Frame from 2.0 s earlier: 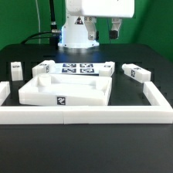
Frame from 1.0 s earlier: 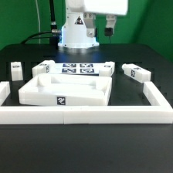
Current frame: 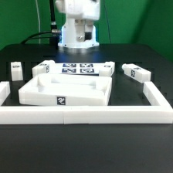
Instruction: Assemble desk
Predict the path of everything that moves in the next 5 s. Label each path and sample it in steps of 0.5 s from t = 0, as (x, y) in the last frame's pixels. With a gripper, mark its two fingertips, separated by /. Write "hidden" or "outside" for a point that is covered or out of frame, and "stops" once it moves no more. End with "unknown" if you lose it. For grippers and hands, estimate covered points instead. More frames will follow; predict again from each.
white square tabletop: (66, 90) (66, 90) (66, 90) (66, 90) (66, 90) (65, 90) (65, 91) (98, 94) (106, 95) stops
gripper: (79, 43)/(85, 42) (84, 68)/(90, 62) (79, 73)/(84, 67) (71, 86)/(77, 77) (73, 83)/(75, 80) (74, 82)/(74, 81) (74, 82)/(74, 81) (97, 86)/(97, 85) (105, 88)/(105, 87) (105, 91)/(104, 85) (105, 92)/(104, 83)

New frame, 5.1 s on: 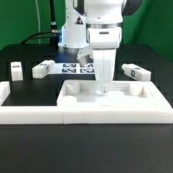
white table leg with tags: (137, 73) (137, 73) (137, 73) (137, 73) (137, 73) (137, 73) (137, 73) (137, 73) (136, 73) (135, 73) (135, 57)
gripper: (105, 92)/(104, 83) (116, 74)/(123, 67) (137, 64)/(153, 59) (151, 68)/(166, 64) (142, 64)/(158, 60) (138, 69)/(154, 64) (136, 73)/(152, 69) (134, 73)/(150, 69) (138, 77)/(150, 73) (140, 76)/(147, 74) (144, 62)/(151, 60)

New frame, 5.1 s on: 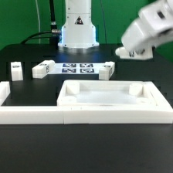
white table leg with tags: (135, 53) (130, 42) (140, 27) (142, 30) (145, 41) (140, 48) (144, 62) (151, 68) (148, 73) (147, 76) (147, 77)
gripper: (141, 54)/(149, 51) (135, 39)/(143, 37) (136, 9)/(149, 6) (140, 22)/(153, 21) (137, 16)/(151, 16) (132, 24)/(146, 24) (138, 41)/(152, 40) (146, 47)/(159, 46) (140, 51)/(153, 50) (143, 59)/(156, 58) (143, 59)/(160, 58)

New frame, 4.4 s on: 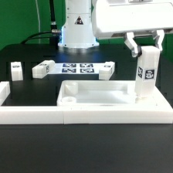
white table leg with tags: (147, 76) (147, 77) (148, 78) (148, 79) (148, 79) (148, 79) (149, 79) (149, 79) (148, 79) stops
gripper: (142, 56)/(155, 55) (143, 59)/(159, 58) (137, 60)/(166, 57) (135, 57)/(164, 55) (132, 54)/(162, 50) (132, 61)/(162, 55) (140, 67)/(171, 60) (145, 65)/(161, 63) (141, 67)/(154, 67) (143, 66)/(149, 68) (142, 63)/(160, 66)

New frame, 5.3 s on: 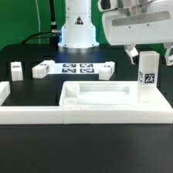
white table leg with tags: (148, 79) (148, 79) (151, 79) (149, 80) (148, 80) (148, 80) (148, 80) (148, 80) (147, 80) (145, 80) (144, 80)
gripper: (140, 64)/(166, 64) (138, 66)/(171, 64) (145, 66)/(164, 65) (140, 65)/(151, 67) (143, 66)/(148, 69) (143, 65)/(168, 67) (137, 66)/(170, 66) (138, 69)/(165, 67) (142, 68)/(157, 69) (141, 68)/(149, 70) (137, 68)/(156, 71)

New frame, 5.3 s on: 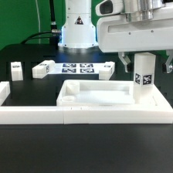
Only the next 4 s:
white table leg with tags: (144, 80) (144, 80) (145, 80) (145, 80) (146, 81) (149, 81) (149, 81) (147, 81) (147, 81)
gripper: (133, 72)/(163, 72) (131, 66)/(164, 63) (138, 65)/(157, 63) (137, 65)/(151, 65) (137, 64)/(148, 66) (147, 63)/(148, 66) (149, 63)/(148, 66) (150, 48)/(152, 52) (149, 45)/(151, 48)

